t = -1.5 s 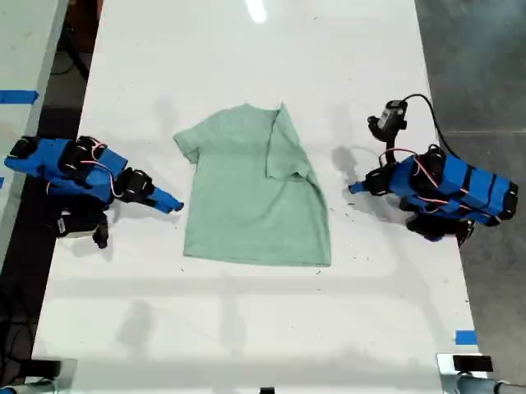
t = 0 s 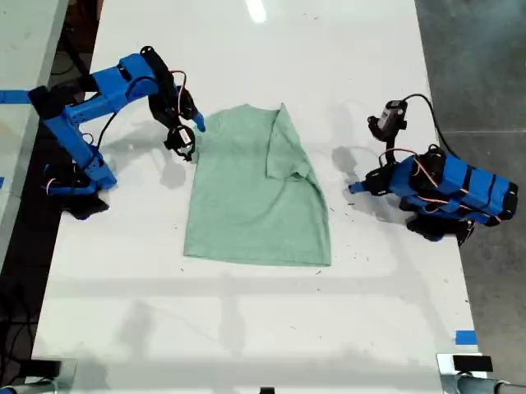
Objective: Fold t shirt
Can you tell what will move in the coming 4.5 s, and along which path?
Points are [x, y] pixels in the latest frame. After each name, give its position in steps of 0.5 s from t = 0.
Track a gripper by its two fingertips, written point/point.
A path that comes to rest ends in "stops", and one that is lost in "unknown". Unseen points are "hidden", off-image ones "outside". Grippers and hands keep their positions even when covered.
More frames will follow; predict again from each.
robot's left gripper: [184, 130]/[200, 128] [177, 134]/[187, 133] [178, 135]/[179, 135] [212, 111]/[213, 110] [251, 142]/[254, 143] [244, 135]/[251, 136] [180, 102]/[180, 102] [176, 164]/[176, 164] [180, 173]/[180, 173] [180, 171]/[180, 171]

